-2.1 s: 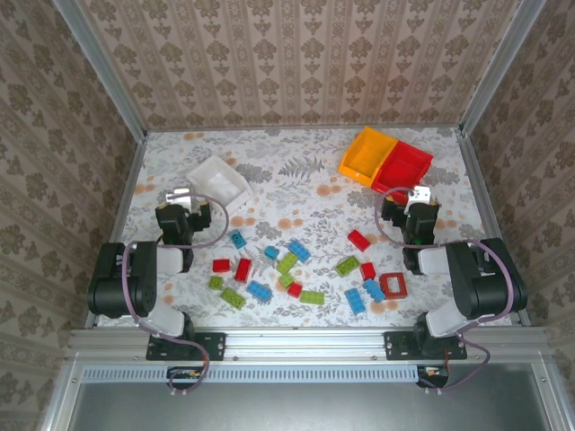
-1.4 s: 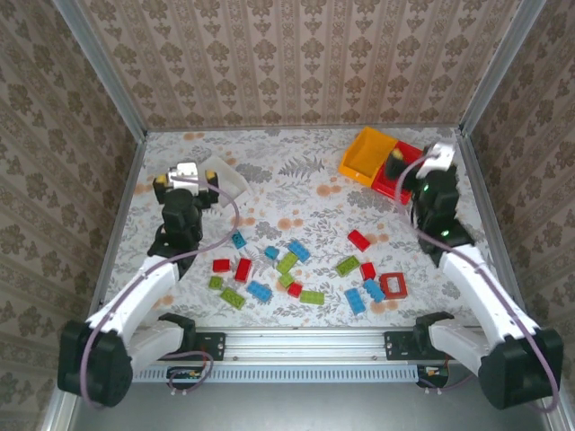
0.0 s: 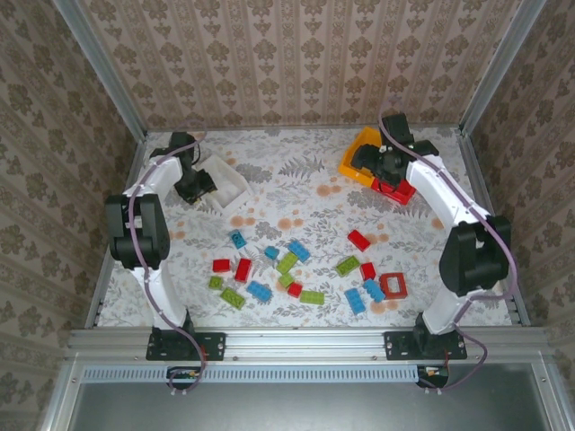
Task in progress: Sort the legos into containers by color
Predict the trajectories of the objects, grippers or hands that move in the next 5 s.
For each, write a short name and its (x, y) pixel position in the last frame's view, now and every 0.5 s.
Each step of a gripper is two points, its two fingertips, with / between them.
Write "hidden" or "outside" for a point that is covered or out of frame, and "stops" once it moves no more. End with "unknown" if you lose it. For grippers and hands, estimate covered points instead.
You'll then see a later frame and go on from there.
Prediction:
white bin: (219, 185) (230, 184) (242, 184) (251, 184) (252, 186) stops
yellow bin: (367, 156) (357, 160) (347, 163) (334, 168) (312, 179) (298, 186) stops
red bin: (402, 171) (393, 171) (385, 171) (374, 173) (353, 180) (339, 186) stops
robot's left gripper: (201, 199)/(211, 193) (214, 194)/(217, 193) (229, 191)/(232, 190) (233, 187)/(235, 187) (233, 189)/(235, 189) (235, 189)/(238, 189) (226, 187)/(241, 184) (212, 200)/(228, 195) (233, 242)/(251, 238) (257, 251)/(274, 252) (260, 255)/(277, 257)
robot's right gripper: (359, 163)/(381, 175) (376, 158)/(395, 168) (379, 164)/(387, 167) (343, 177)/(347, 178) (320, 190)/(325, 190) (315, 187)/(320, 187) (310, 182)/(325, 183) (321, 173)/(340, 174) (340, 233)/(359, 232) (349, 293)/(370, 290) (346, 299)/(363, 297)

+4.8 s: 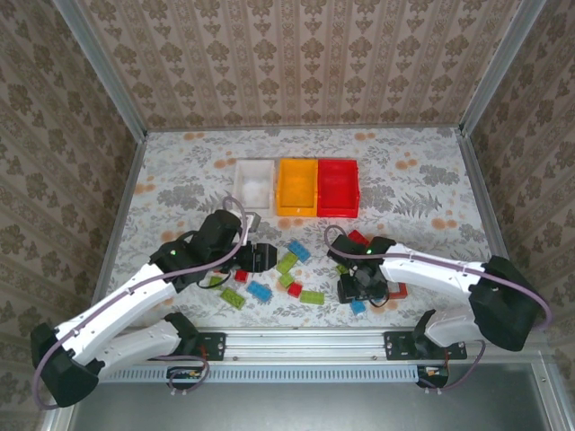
long blue brick: (355, 301) (352, 287) (339, 217) (330, 199) (329, 198) hidden (329, 198) stops
red window frame piece: (393, 286) (393, 286) (393, 286) (393, 286) (393, 286) (393, 286) (393, 286) (393, 286) (394, 286) (391, 270) (335, 214)
robot's left gripper: (259, 253)/(276, 255) (260, 256)/(277, 258) (272, 221)/(291, 223) (280, 217)/(299, 220) (296, 225)/(314, 228) (351, 237)/(367, 240) (383, 263)/(393, 276) (386, 266)/(394, 281) (390, 274)/(393, 282) (390, 269)/(391, 271) (339, 193)/(340, 194)
robot's right gripper: (347, 298)/(366, 296) (348, 296)/(356, 295) (334, 205)/(343, 207) (325, 190)/(340, 193) (348, 189)/(366, 192) (390, 222)/(410, 229) (441, 205)/(466, 219) (440, 210)/(467, 226) (433, 210)/(460, 225) (432, 211)/(459, 225) (409, 198)/(436, 207)

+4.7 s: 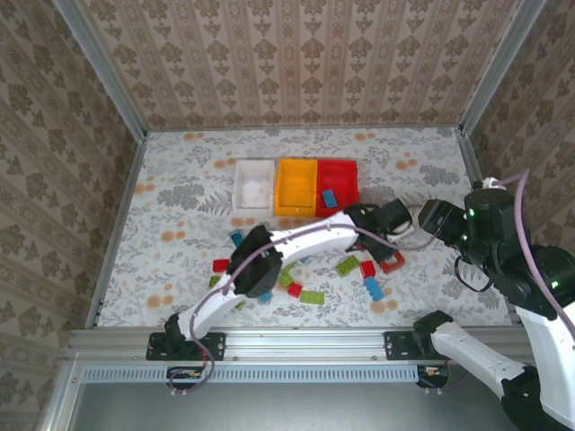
red window frame piece: (389, 260) (299, 183) (252, 167) (255, 176) (254, 182) (253, 186) stops
robot's left gripper: (383, 249)/(384, 250) (287, 175)/(288, 176) (241, 160)/(243, 161) (244, 170)/(245, 170) (244, 178)/(245, 178) (245, 178)/(252, 179) (240, 171)/(257, 172) (265, 218)/(287, 225) (265, 228)/(285, 236) (249, 221)/(271, 227) (229, 225)/(253, 228)
robot's right gripper: (428, 209)/(455, 222) (365, 195)/(390, 198) (297, 203)/(318, 204) (287, 198)/(307, 200) (279, 188)/(299, 191) (284, 196)/(305, 198) (322, 231)/(342, 236) (336, 263)/(355, 278) (338, 263)/(350, 275) (313, 226)/(320, 229) (292, 198)/(299, 199)

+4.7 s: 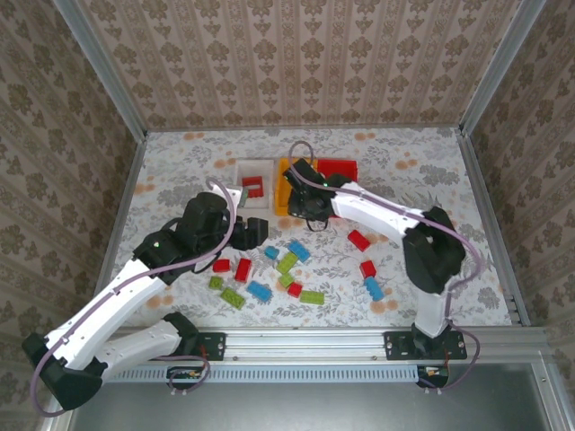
small red brick: (221, 266) (221, 266) (221, 266) (221, 266) (221, 266) (222, 265) (232, 247) (246, 217) (254, 200) (252, 203) hidden
robot's left gripper: (242, 219)/(265, 224) (218, 234)/(242, 234) (202, 262)/(227, 256) (204, 275)/(221, 255) (210, 275)/(222, 253) (218, 272)/(225, 258) (218, 247)/(224, 239) (246, 194)/(254, 191) (246, 199)/(262, 194) (247, 202)/(268, 197) (284, 241)/(302, 246)
robot's right gripper: (297, 209)/(304, 211) (290, 195)/(303, 198) (280, 202)/(301, 201) (276, 240)/(297, 233) (270, 242)/(290, 235) (269, 241)/(288, 234) (276, 231)/(296, 224) (289, 201)/(310, 199) (308, 208)/(329, 208) (316, 256)/(336, 248) (359, 281)/(386, 279)

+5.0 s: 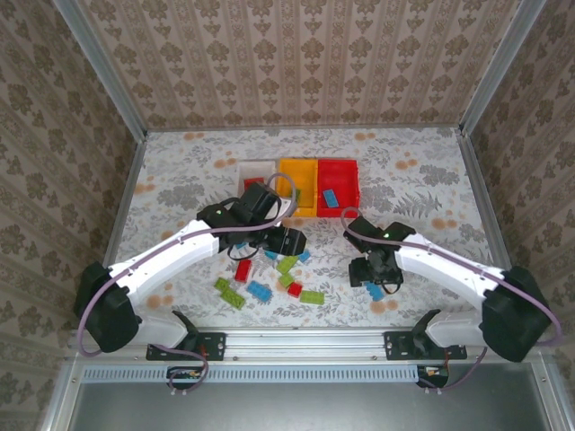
stepped blue brick: (374, 288) (371, 283) (357, 248) (340, 200) (343, 198) (346, 198) (346, 198) (346, 198) (346, 198) hidden hidden
small green brick: (221, 285) (221, 285) (221, 285) (221, 285) (221, 285) (221, 285) (221, 285) (221, 285) (223, 259) hidden hidden
robot's left gripper: (284, 241)/(302, 246) (291, 237)/(308, 243) (288, 218)/(306, 223) (282, 202)/(301, 206) (269, 210)/(288, 212) (230, 248)/(249, 245) (207, 289)/(225, 272) (215, 293)/(225, 278) (218, 263)/(225, 255) (285, 192)/(294, 191) (294, 196)/(304, 196)
robot's right gripper: (359, 281)/(386, 279) (367, 288)/(381, 287) (349, 238)/(356, 238) (335, 193)/(342, 193) (331, 194)/(349, 193) (298, 208)/(317, 203) (271, 271)/(286, 259) (266, 276)/(280, 264) (273, 255)/(290, 244) (325, 193)/(347, 194) (331, 199)/(352, 201)

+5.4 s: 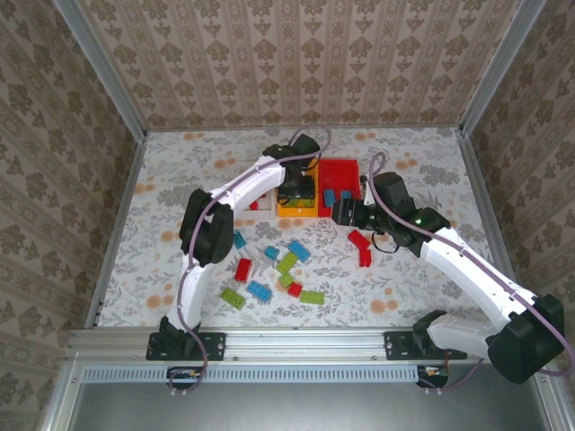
long blue brick: (298, 251) (298, 251) hidden hidden hidden (334, 185) (329, 184) (329, 184) hidden hidden hidden
long red brick: (243, 270) (243, 270) (243, 270) (243, 270) (243, 270) (243, 270) (243, 270) (243, 270) (246, 246) (250, 222) (254, 198)
robot's left gripper: (292, 197)/(306, 196) (257, 203)/(276, 201) (233, 235)/(253, 232) (232, 236)/(252, 232) (262, 210)/(282, 210) (277, 204)/(298, 206) (262, 228)/(283, 231) (229, 269)/(254, 272) (237, 269)/(250, 271) (246, 228)/(255, 229) (251, 198)/(259, 197)
robot's right gripper: (336, 210)/(357, 213) (305, 260)/(326, 249) (299, 266)/(317, 253) (297, 256)/(305, 251) (329, 204)/(338, 203) (328, 183)/(340, 185) (323, 178)/(340, 179) (280, 259)/(299, 248) (278, 260)/(296, 250) (284, 235)/(304, 226) (289, 206)/(311, 201)

